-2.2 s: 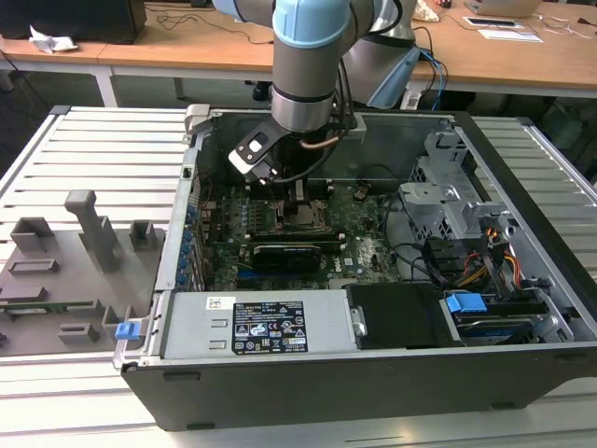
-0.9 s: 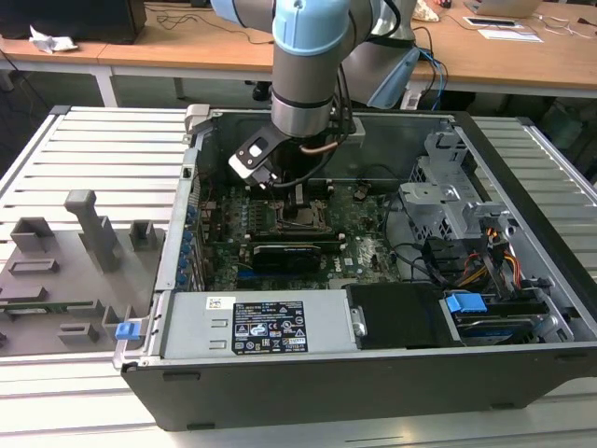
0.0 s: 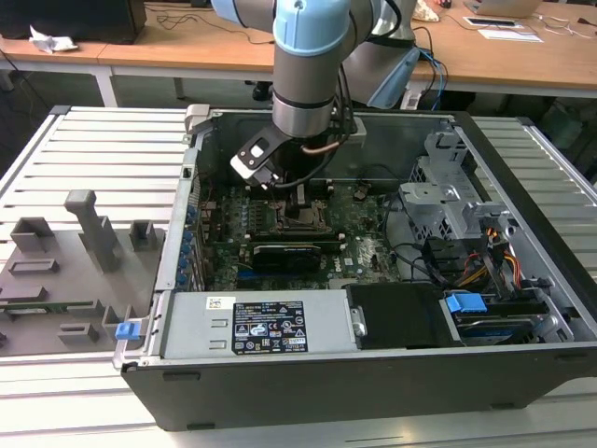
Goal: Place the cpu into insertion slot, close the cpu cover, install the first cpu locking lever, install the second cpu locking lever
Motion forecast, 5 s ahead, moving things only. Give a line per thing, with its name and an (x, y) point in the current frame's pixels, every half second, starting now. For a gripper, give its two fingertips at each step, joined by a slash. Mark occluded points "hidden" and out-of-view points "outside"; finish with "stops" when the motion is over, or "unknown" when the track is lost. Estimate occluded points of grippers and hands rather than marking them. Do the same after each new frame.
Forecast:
gripper: (293, 217)/(293, 216) (294, 215)/(294, 215) (302, 215)/(302, 215) (304, 215)/(304, 215) (305, 214)/(304, 214) (305, 213)/(305, 212) (305, 209)/(305, 209) (305, 207)/(305, 206) (306, 201)/(306, 201) (307, 189)/(307, 189) (308, 181)/(308, 181)

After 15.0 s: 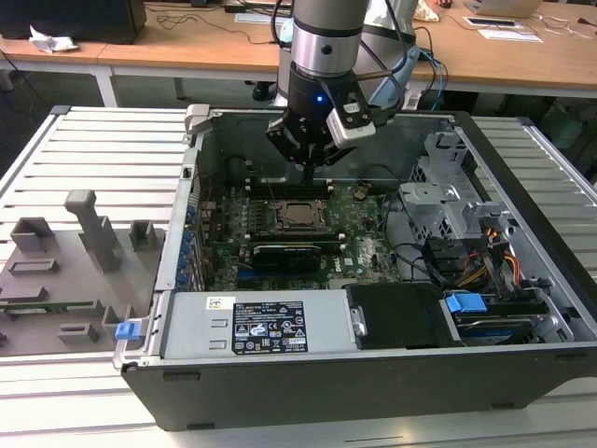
gripper: (307, 185)/(307, 185) (307, 185)/(307, 185) (307, 185)/(307, 185) (307, 185)/(307, 185) (306, 185)/(306, 185) (304, 185)/(304, 185) (299, 185)/(299, 185) (296, 184)/(296, 184) (290, 182)/(290, 182) (285, 183)/(285, 183) (285, 184)/(284, 184)

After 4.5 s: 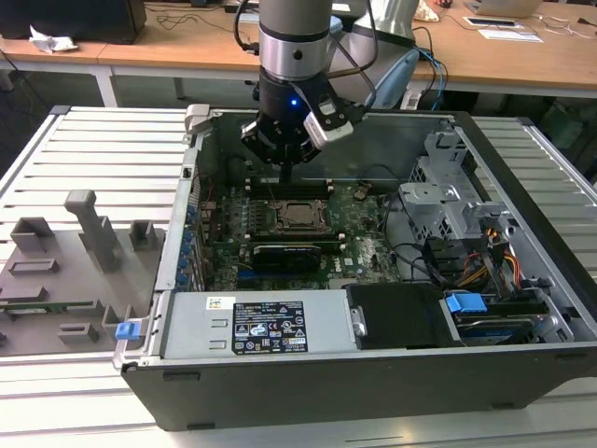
gripper: (285, 183)/(285, 183) (285, 184)/(284, 184) (284, 184)/(284, 184) (282, 185)/(281, 185) (277, 188)/(277, 188) (269, 188)/(269, 188) (265, 189)/(264, 189) (258, 186)/(258, 186) (257, 183)/(256, 183) (257, 181)/(257, 181) (261, 181)/(261, 181)

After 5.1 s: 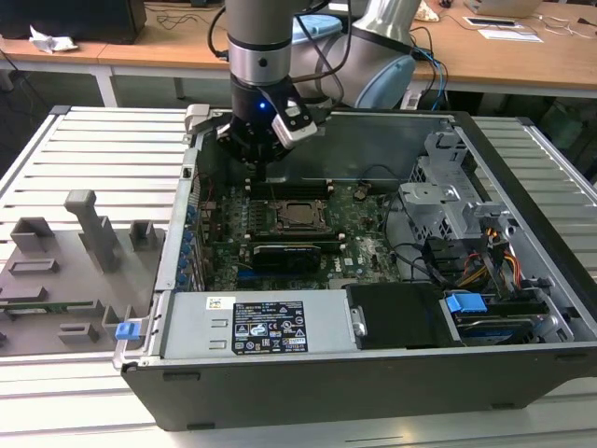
metal cpu locking lever: (271, 186) (272, 185) (275, 186) (281, 187) (286, 189) (292, 191) stops
gripper: (262, 181)/(261, 181) (265, 181)/(264, 181) (267, 181)/(266, 181) (272, 181)/(272, 181) (279, 181)/(278, 181) (287, 181)/(287, 181) stops

